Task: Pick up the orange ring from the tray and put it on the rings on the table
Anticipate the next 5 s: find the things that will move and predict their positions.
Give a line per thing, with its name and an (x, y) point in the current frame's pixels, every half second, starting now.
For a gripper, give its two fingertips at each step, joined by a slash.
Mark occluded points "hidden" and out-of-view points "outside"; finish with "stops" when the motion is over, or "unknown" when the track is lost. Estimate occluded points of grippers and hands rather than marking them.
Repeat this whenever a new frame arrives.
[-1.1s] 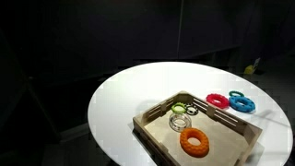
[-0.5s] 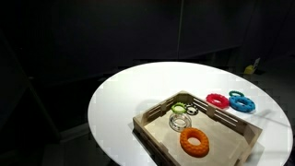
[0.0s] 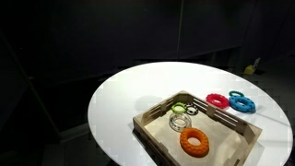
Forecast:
gripper: outside outside (275, 78)/(259, 88) (265, 96)/(250, 108) (265, 96)/(250, 108) (256, 96)/(241, 107) (233, 105)/(217, 115) (219, 119)/(205, 131) (212, 121)/(199, 134) (208, 125)/(196, 137) (204, 130)/(196, 138)

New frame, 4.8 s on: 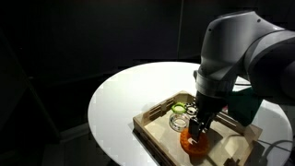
orange ring: (195, 142) (194, 139) (192, 123) (205, 109) (218, 99) (228, 97) (231, 98) (231, 101) stops
gripper: (206, 128)/(195, 139) (200, 131)/(197, 135) (197, 119)/(195, 121) (210, 103)/(207, 105) (225, 96)/(223, 97) (235, 96)/(233, 97) (243, 97)/(235, 98) (252, 94)/(232, 97) (263, 91)/(242, 95) (287, 76)/(267, 84) outside/(286, 57)

